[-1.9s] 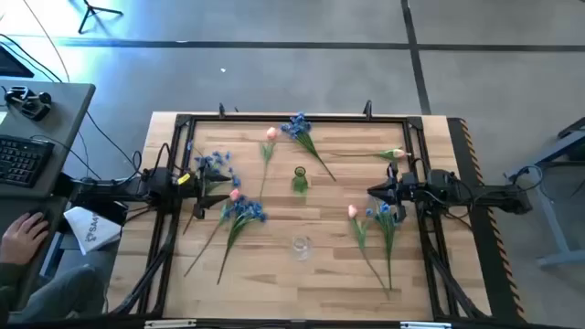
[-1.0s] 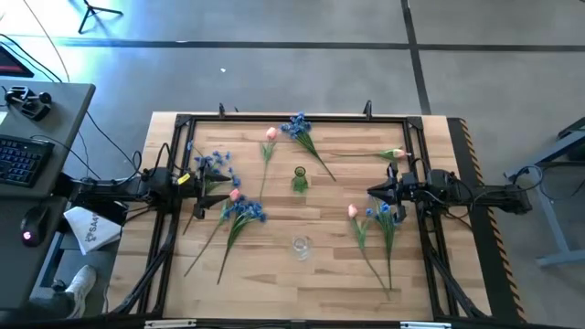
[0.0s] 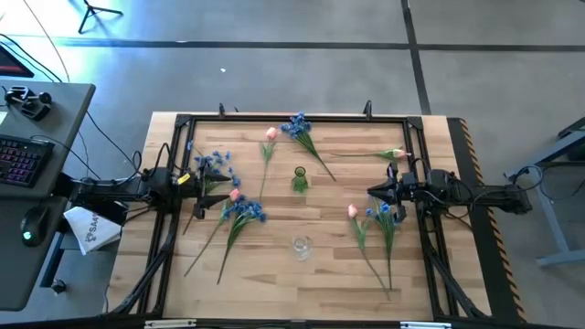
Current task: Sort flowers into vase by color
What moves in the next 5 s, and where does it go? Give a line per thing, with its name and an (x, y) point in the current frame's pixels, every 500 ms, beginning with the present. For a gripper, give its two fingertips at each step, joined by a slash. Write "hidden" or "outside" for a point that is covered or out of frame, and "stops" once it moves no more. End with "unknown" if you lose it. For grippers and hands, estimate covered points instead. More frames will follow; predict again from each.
pink tulip: (365, 245) (365, 245) (365, 245) (365, 245) (365, 245) (365, 245) (365, 245) (351, 227) (336, 196) (319, 211) (312, 209)
robot's right gripper: (367, 192)/(367, 191) (367, 192)/(367, 191) (367, 192)/(367, 191) (377, 180)/(376, 178) (348, 211)/(349, 209) (354, 253)/(365, 248) (359, 251)/(367, 248) (350, 241)/(350, 240) (326, 210)/(326, 210) (309, 221)/(309, 221) (303, 226)/(303, 222)

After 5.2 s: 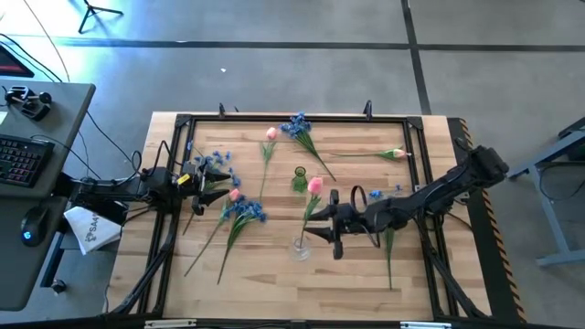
blue flower bunch: (387, 228) (387, 228) (387, 228) (387, 228) (386, 228) (369, 209) (336, 169) (314, 144) (300, 138) (296, 153) (288, 158)
robot's right gripper: (304, 228)/(304, 219) (310, 230)/(312, 217) (318, 237)/(319, 224) (368, 253)/(378, 247) (382, 248)/(394, 244) (374, 239)/(375, 239) (330, 185)/(331, 185) (302, 153)/(302, 153) (296, 156)/(297, 155) (298, 167)/(303, 156) (315, 171)/(321, 159)

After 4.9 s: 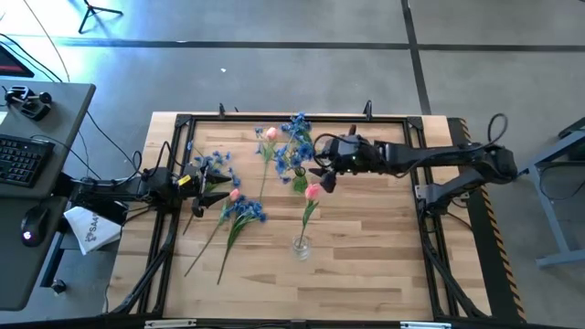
pink tulip: (266, 159) (266, 159) (266, 159) (266, 159) (267, 159) (267, 159) (268, 159) (265, 157) (254, 137) (236, 156) (248, 218)
robot's left gripper: (231, 180)/(230, 194) (231, 180)/(230, 194) (232, 175)/(233, 187) (240, 169)/(247, 179) (254, 155)/(263, 164) (257, 152)/(267, 159) (261, 154)/(270, 161) (261, 157)/(267, 161) (253, 139)/(253, 139) (234, 149)/(234, 149) (246, 236)/(246, 236)
robot's right gripper: (310, 170)/(316, 157) (340, 188)/(347, 177) (340, 203)/(349, 194) (330, 189)/(339, 181) (332, 184)/(342, 176) (332, 183)/(343, 176) (332, 184)/(342, 176) (332, 187)/(341, 179) (326, 199)/(336, 187) (336, 233)/(344, 215) (296, 282)/(299, 259)

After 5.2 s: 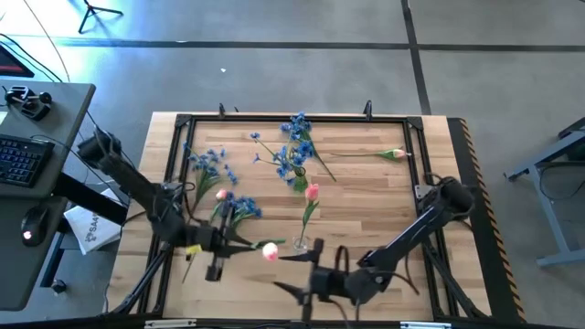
pink tulip: (261, 248) (259, 259) (263, 271) (305, 262) (303, 242) (296, 231) (293, 227) stops
robot's left gripper: (256, 249)/(256, 249) (255, 263)/(255, 263) (257, 263)/(257, 264) (246, 234)/(249, 242) (244, 238)/(247, 246) (245, 238)/(247, 246) (245, 238)/(247, 247) (238, 234)/(241, 242) (236, 237)/(238, 246) (230, 239)/(233, 244) (221, 228)/(229, 236)
robot's right gripper: (274, 283)/(279, 260) (252, 276)/(256, 259) (252, 268)/(252, 267) (301, 259)/(301, 259) (297, 231)/(297, 231) (293, 227)/(295, 222) (304, 239)/(311, 223) (341, 266)/(345, 254) (326, 255)/(331, 247) (316, 259)/(319, 249) (316, 257)/(319, 248)

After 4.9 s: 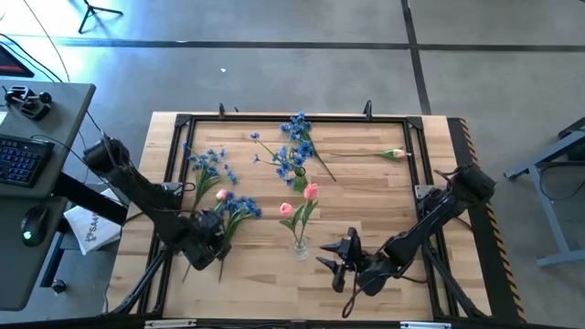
blue flower bunch: (235, 225) (236, 225) (241, 226) (245, 216) (242, 227) (238, 232) (233, 227) (223, 232) (239, 256) (238, 258) (233, 260)
robot's left gripper: (222, 229)/(229, 236) (227, 231)/(232, 237) (233, 232)/(233, 233) (237, 221)/(237, 221) (235, 237)/(235, 238) (235, 238)/(234, 238) (241, 222)/(241, 224) (243, 220)/(243, 230) (231, 244)/(229, 257) (240, 245)/(240, 254) (240, 237)/(240, 237)
robot's right gripper: (316, 257)/(320, 247) (315, 261)/(319, 252) (317, 277)/(319, 266) (305, 273)/(306, 260) (286, 268)/(288, 243) (242, 246)/(245, 222) (231, 240)/(232, 222) (230, 230)/(230, 229) (234, 256)/(234, 255) (230, 256)/(230, 255) (226, 252)/(226, 249)

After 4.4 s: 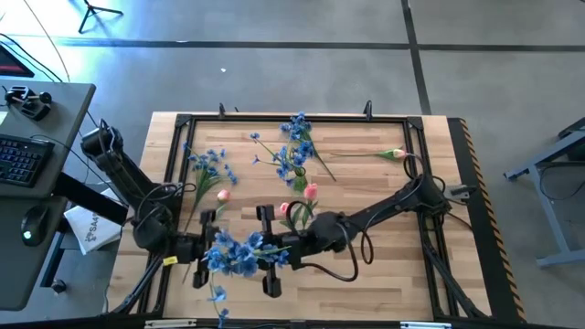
blue flower bunch: (239, 258) (234, 259) (229, 261) (251, 259) (281, 255) (314, 228) (346, 147) (347, 137) (329, 140) (317, 142) (309, 147)
robot's left gripper: (239, 247)/(238, 259) (242, 242)/(242, 242) (233, 240)/(233, 240) (235, 237)/(235, 237) (237, 240)/(237, 241) (236, 232)/(237, 241) (235, 230)/(237, 238) stops
robot's right gripper: (229, 256)/(229, 256) (226, 253)/(226, 252) (236, 256)/(237, 236) (227, 252)/(226, 238) (230, 247)/(230, 247) (288, 208)/(288, 207) (333, 144)/(333, 144) (314, 151)/(314, 151) (306, 151)/(306, 150) (307, 156)/(307, 156) (302, 160)/(302, 160)

